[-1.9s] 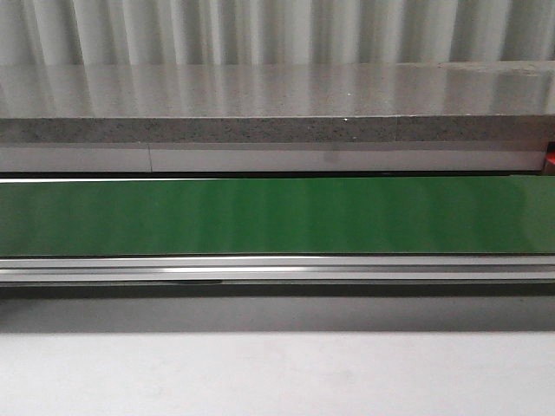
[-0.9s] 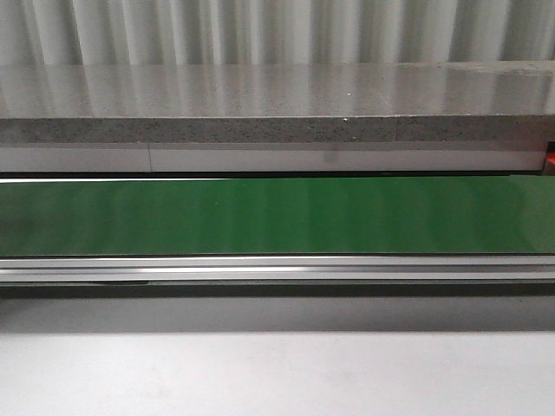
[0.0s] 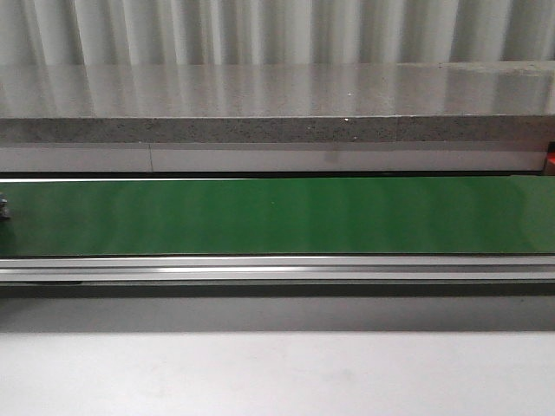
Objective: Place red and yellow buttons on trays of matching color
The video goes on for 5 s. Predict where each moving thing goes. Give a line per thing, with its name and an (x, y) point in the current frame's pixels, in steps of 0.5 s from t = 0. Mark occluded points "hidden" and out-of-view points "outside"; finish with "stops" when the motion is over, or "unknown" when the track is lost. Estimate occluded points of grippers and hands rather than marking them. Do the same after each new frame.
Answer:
red push button: (1, 201) (12, 181) (40, 179) (75, 179) (110, 179) (145, 179) (179, 178) (212, 178) (244, 178) (278, 178) (313, 177)

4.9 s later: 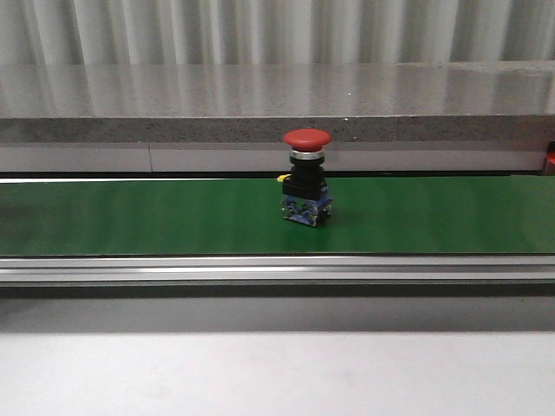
red push button: (306, 177) (343, 177) (377, 177) (413, 176) (448, 176) (483, 176) (520, 175) (543, 177) hidden hidden hidden
yellow push button: hidden (0, 206) (8, 185) (28, 174) (60, 174) (92, 173) (126, 173) (157, 173) (189, 173) (221, 172) (253, 172)

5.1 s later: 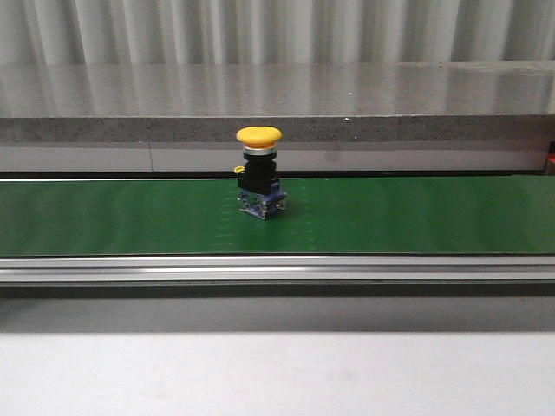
yellow push button: (260, 172) (292, 172) (325, 171) (357, 171) (390, 171) (423, 170) (458, 170) (492, 170) (525, 170) (551, 170) hidden

